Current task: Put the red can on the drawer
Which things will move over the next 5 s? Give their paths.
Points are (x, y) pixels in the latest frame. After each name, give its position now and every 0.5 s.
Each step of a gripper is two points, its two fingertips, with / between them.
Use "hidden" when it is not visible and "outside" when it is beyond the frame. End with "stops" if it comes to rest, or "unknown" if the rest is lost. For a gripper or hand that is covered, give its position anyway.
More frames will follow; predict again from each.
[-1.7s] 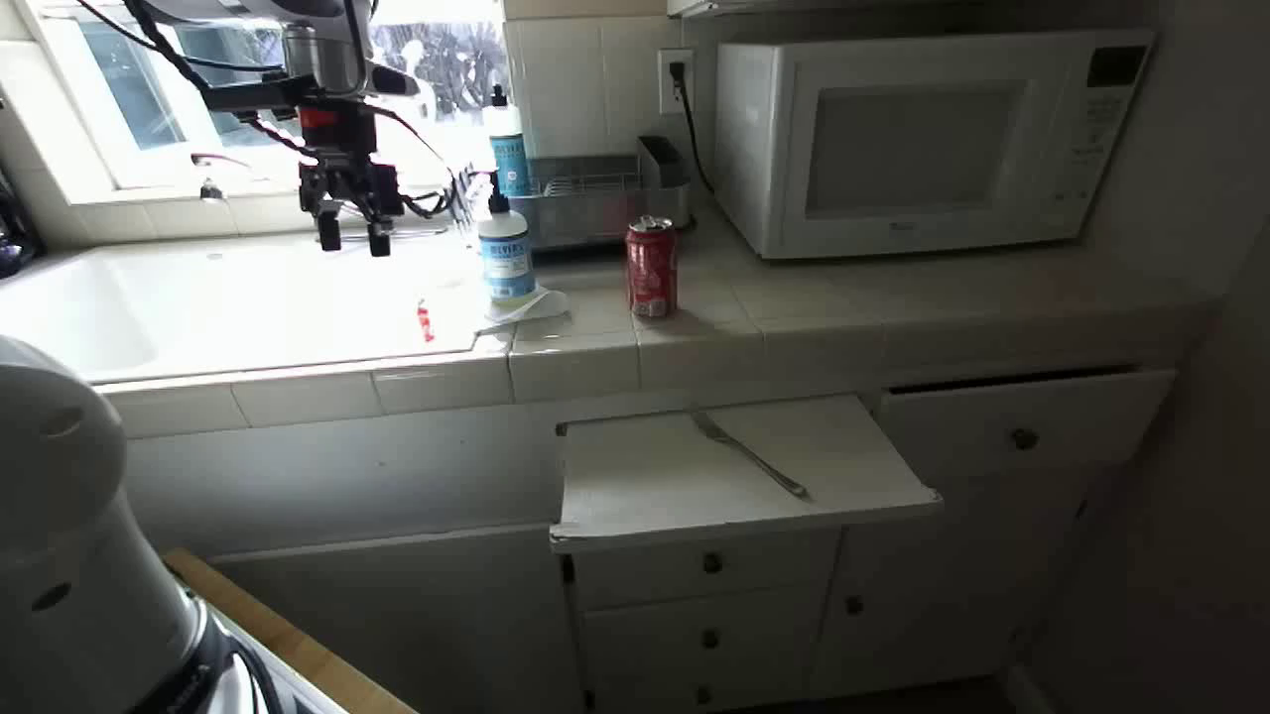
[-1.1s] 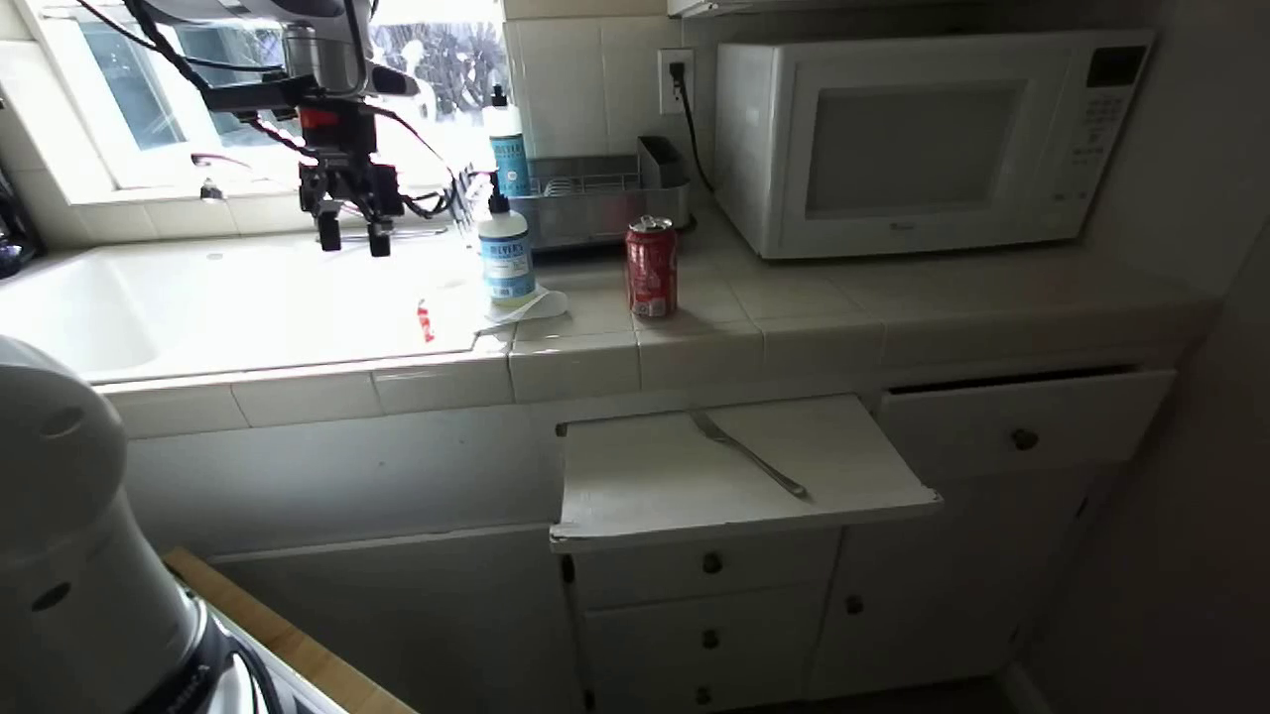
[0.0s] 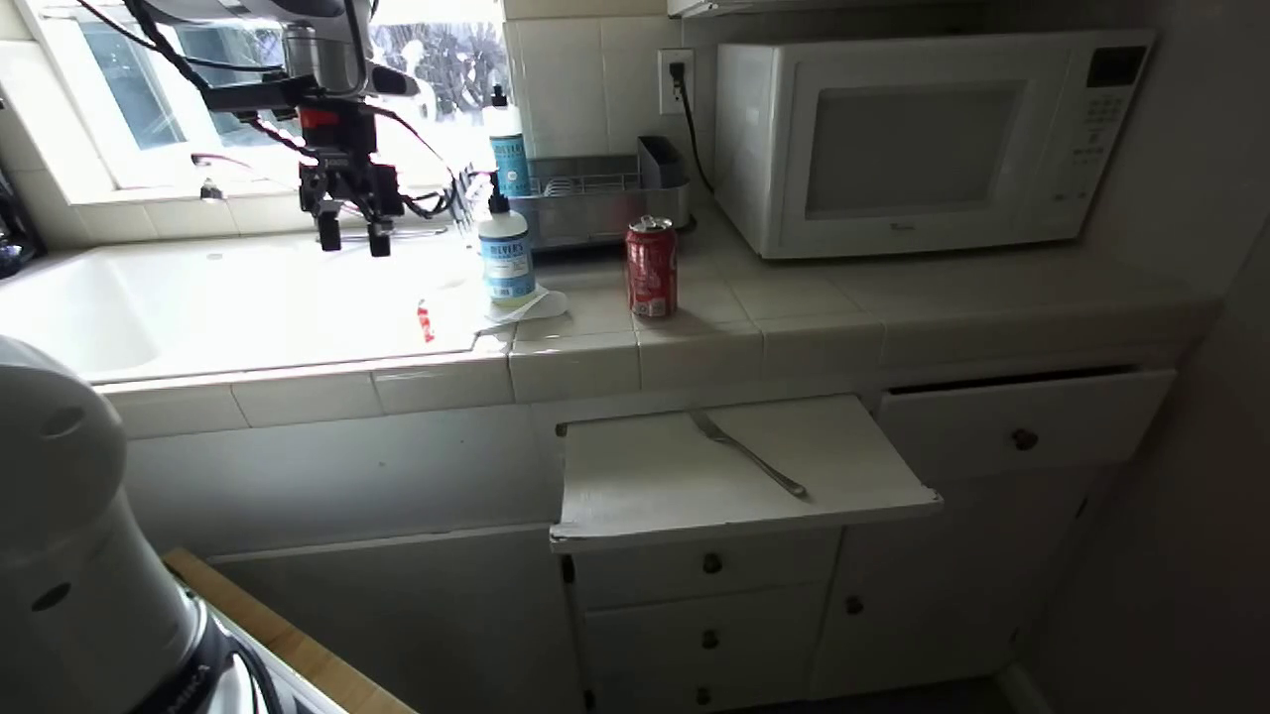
gripper: (384, 256)/(338, 252) (405, 232)/(356, 228) (448, 197)/(398, 190) (466, 174)/(416, 163) (479, 157)/(431, 142) (542, 121)/(485, 114) (606, 127)/(540, 125) (676, 165)/(613, 159) (681, 169)/(619, 163) (684, 173)/(619, 171) (684, 198)/(619, 196)

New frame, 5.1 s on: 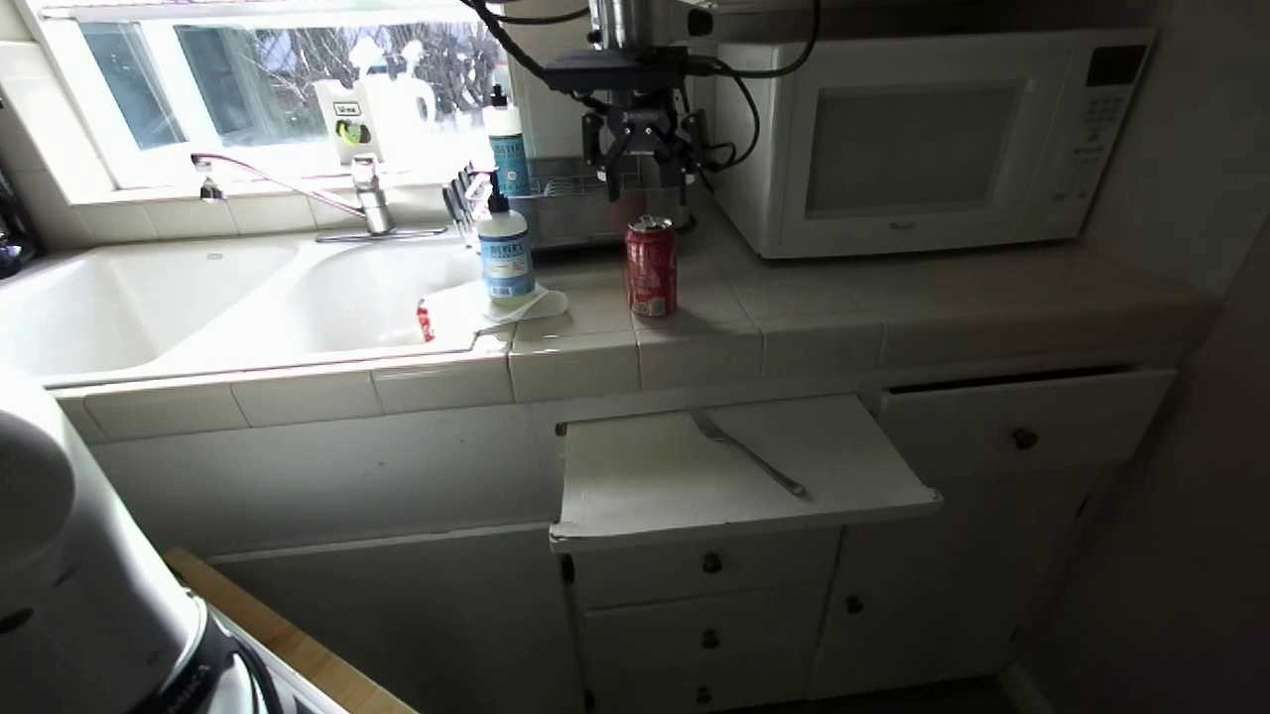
red soda can: (651, 268) (651, 268) (651, 268) (651, 268) (653, 268) (669, 270) (687, 272) (716, 291) (758, 329) (800, 367) (821, 386)
gripper: (685, 202)/(620, 201) (692, 220)/(626, 220) (691, 236)/(626, 235) (689, 243)/(625, 242) (683, 250)/(630, 249) (680, 250)/(632, 249) (701, 244)/(650, 241) (755, 282)/(700, 265) (810, 326)/(757, 304) (839, 367)/(789, 344) (855, 391)/(806, 367)

